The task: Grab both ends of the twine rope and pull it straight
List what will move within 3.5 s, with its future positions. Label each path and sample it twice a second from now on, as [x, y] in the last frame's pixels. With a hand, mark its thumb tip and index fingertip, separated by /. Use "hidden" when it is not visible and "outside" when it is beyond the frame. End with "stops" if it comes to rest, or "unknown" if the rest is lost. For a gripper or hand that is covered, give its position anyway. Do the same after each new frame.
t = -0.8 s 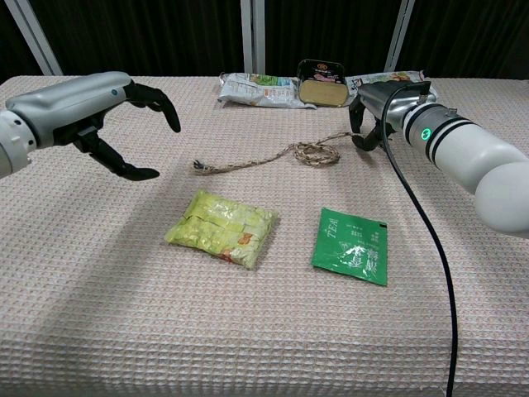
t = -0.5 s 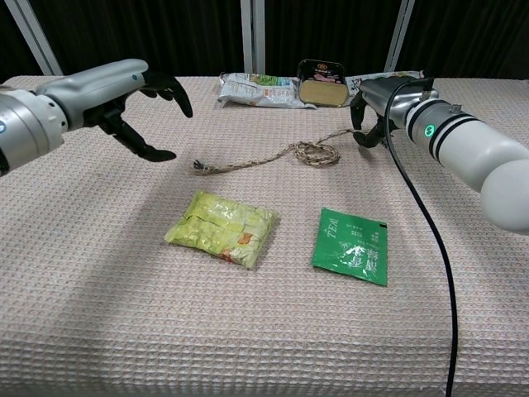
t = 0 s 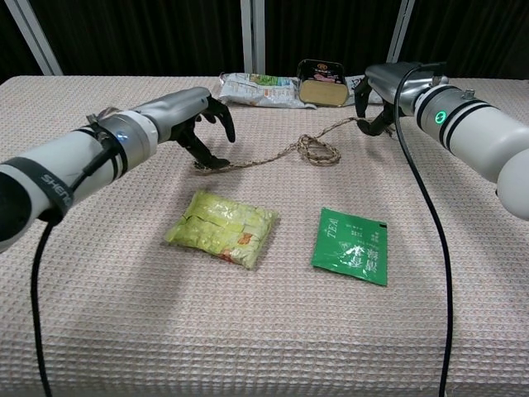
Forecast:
twine rope: [293, 151] [295, 149] [296, 148] [301, 145] [288, 137] [273, 137] [274, 146] [277, 160]
left robot hand: [228, 163]/[233, 141] [236, 170]/[238, 155] [235, 171]/[237, 162] [195, 150]/[197, 142] [114, 134]/[117, 126] [59, 136]/[62, 128] [60, 146]/[62, 138] [66, 156]/[66, 145]
right robot hand: [359, 123]/[361, 117] [363, 122]/[365, 116] [366, 122]/[368, 116] [393, 110]/[395, 104] [469, 100]/[470, 93] [527, 110]/[527, 102] [522, 137]/[523, 131] [518, 156]/[513, 148]

